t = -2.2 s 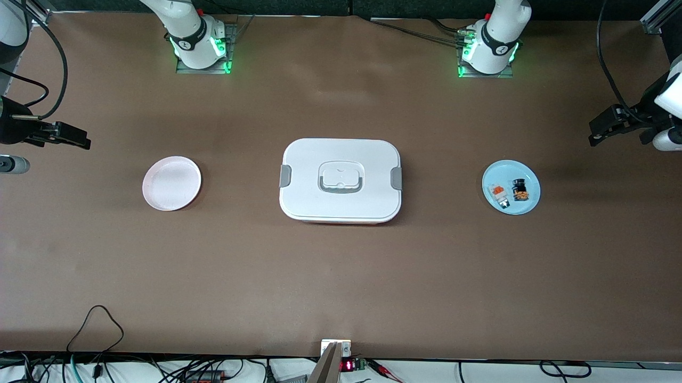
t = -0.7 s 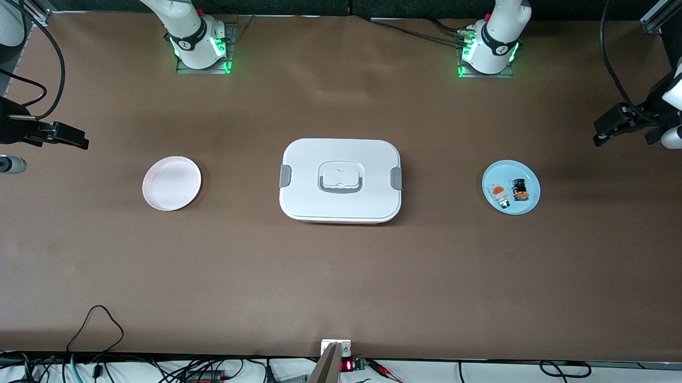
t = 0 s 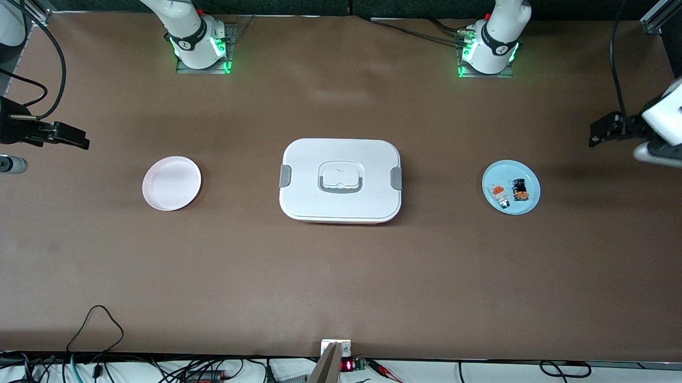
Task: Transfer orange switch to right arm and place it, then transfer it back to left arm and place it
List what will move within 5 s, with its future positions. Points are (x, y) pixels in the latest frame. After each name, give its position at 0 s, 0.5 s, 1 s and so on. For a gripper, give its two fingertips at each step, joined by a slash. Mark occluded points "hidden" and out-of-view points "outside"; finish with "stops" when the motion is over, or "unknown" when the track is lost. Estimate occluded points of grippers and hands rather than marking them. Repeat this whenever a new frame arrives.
orange and black switch: (520, 189) (520, 189) (520, 189) (520, 189) (520, 189) (520, 189) (520, 189) (520, 189) (510, 189) (491, 187) (472, 186)
robot's left gripper: (591, 144)/(636, 150) (570, 160)/(600, 182) (552, 166)/(567, 194) (535, 162)/(540, 190) (524, 169)/(525, 196) (524, 177)/(526, 204) (522, 179)/(523, 205) (520, 182)/(522, 207) (522, 187)/(524, 207) (506, 192)/(514, 213) (469, 177)/(474, 201)
robot's right gripper: (48, 145)/(89, 148) (48, 145)/(89, 148) (57, 147)/(93, 148) (70, 143)/(105, 142) (110, 143)/(138, 136) (167, 134)/(189, 120) (212, 144)/(226, 132) (236, 145)/(249, 132) (242, 149)/(252, 138) (269, 149)/(280, 136) (272, 147)/(281, 134)

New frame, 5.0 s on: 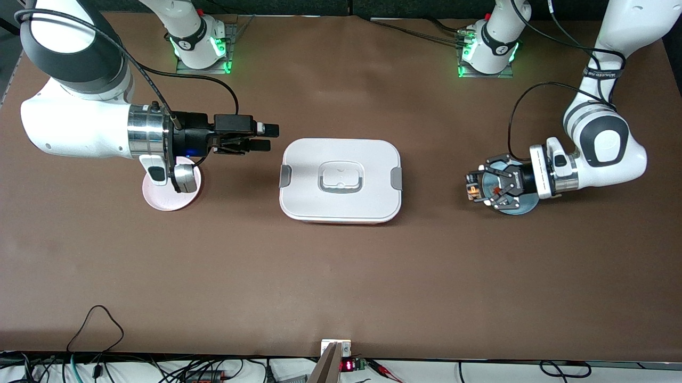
orange and black switch: (473, 186) (434, 170) (395, 154) (373, 149) (367, 156) (356, 153) (355, 151) (354, 149) (356, 148) stops
robot's left gripper: (470, 177)/(474, 201) (432, 148)/(433, 176) (392, 137)/(393, 171) (375, 128)/(375, 162) (366, 143)/(369, 177) (355, 134)/(357, 169) (356, 134)/(357, 169) (354, 131)/(353, 166) (354, 130)/(353, 164) (355, 129)/(353, 163) (360, 128)/(358, 162)
robot's right gripper: (272, 147)/(281, 134) (277, 147)/(284, 135) (303, 147)/(311, 137) (327, 140)/(338, 130) (345, 136)/(358, 128) (353, 139)/(367, 132) (352, 142)/(366, 135) (351, 143)/(365, 137) (348, 149)/(360, 144) (355, 147)/(367, 143) (362, 146)/(369, 143)

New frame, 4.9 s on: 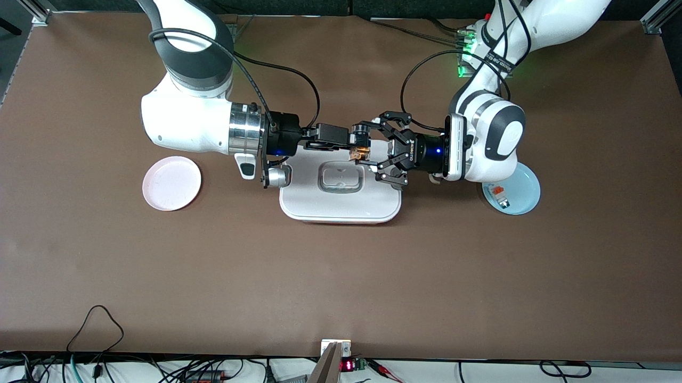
orange and black switch: (360, 146) (361, 146) (343, 148) (315, 152) (287, 156) hidden hidden hidden hidden hidden (169, 180)
robot's left gripper: (360, 128)/(358, 162) (361, 127)/(359, 161) (373, 125)/(371, 171) (466, 175)/(477, 222) (507, 183)/(522, 224) (549, 191)/(568, 228) (585, 192)/(610, 221) (596, 170)/(636, 179) (586, 153)/(630, 146) (595, 149)/(640, 142) (585, 149)/(629, 142)
robot's right gripper: (360, 146)/(369, 143) (362, 146)/(369, 143) (362, 147)/(369, 143) (350, 150)/(359, 145) (291, 157)/(302, 151) (240, 165)/(252, 159) (185, 178)/(195, 167) (157, 193)/(163, 181) (167, 197)/(170, 185) (166, 193)/(168, 181) (170, 187)/(172, 175)

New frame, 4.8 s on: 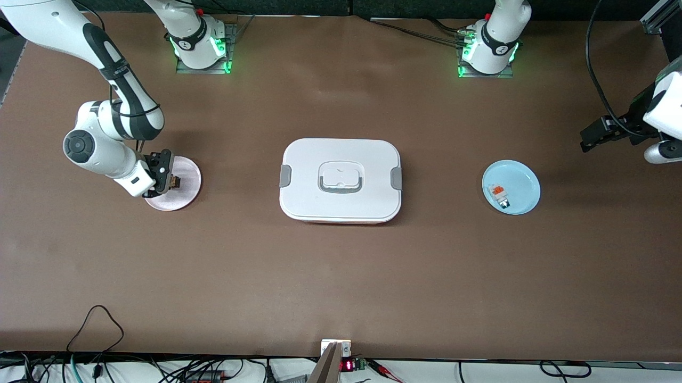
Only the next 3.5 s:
robot's right gripper: (168, 190)/(170, 178) (167, 188)/(171, 171) (146, 196)/(161, 169) (135, 194)/(160, 172) (151, 161)/(187, 154) (54, 149)/(99, 156) (20, 155)/(64, 160) (15, 151)/(61, 155)

